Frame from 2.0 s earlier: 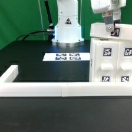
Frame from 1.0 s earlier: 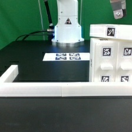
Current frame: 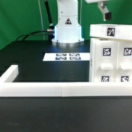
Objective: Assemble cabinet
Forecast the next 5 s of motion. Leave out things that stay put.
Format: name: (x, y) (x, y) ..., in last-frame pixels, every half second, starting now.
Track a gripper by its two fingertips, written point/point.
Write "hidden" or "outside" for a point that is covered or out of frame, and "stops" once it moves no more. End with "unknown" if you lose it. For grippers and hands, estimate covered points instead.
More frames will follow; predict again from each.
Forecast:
gripper: (110, 20)/outside (107, 21)/outside (109, 25)/outside (109, 29)/(128, 25) (107, 34)/(126, 30) (108, 33)/(124, 30) (103, 33)/(126, 31) (103, 32)/(126, 32) (105, 32)/(125, 33) (109, 32)/(122, 33) (115, 32)/(116, 34)

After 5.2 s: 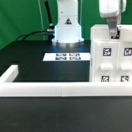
gripper: (117, 31)/(114, 34) (120, 31)/(117, 35) (125, 18)/(123, 17) (119, 22)/(131, 21) (111, 22)/outside (108, 22)/outside (106, 24)/outside (112, 26)/(130, 23) (110, 30)/(126, 26) (107, 35)/(123, 32) (107, 35)/(122, 32)

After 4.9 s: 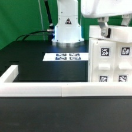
white cabinet top block: (113, 34) (112, 34) (111, 34) (111, 34) (113, 34) (115, 33) (115, 33) (111, 33) stops
white cabinet body with doors: (112, 63) (109, 64) (109, 63) (111, 63) (113, 63) (113, 63) (112, 62) (110, 62) stops
gripper: (108, 35)/(121, 32) (99, 34)/(119, 33) (100, 34)/(123, 33) (105, 34)/(125, 34) (107, 34)/(124, 35) (113, 33)/(120, 35) (117, 33)/(117, 35) (117, 32)/(113, 35) (124, 25)/(120, 28) (130, 14)/(127, 14) (130, 15)/(127, 15)

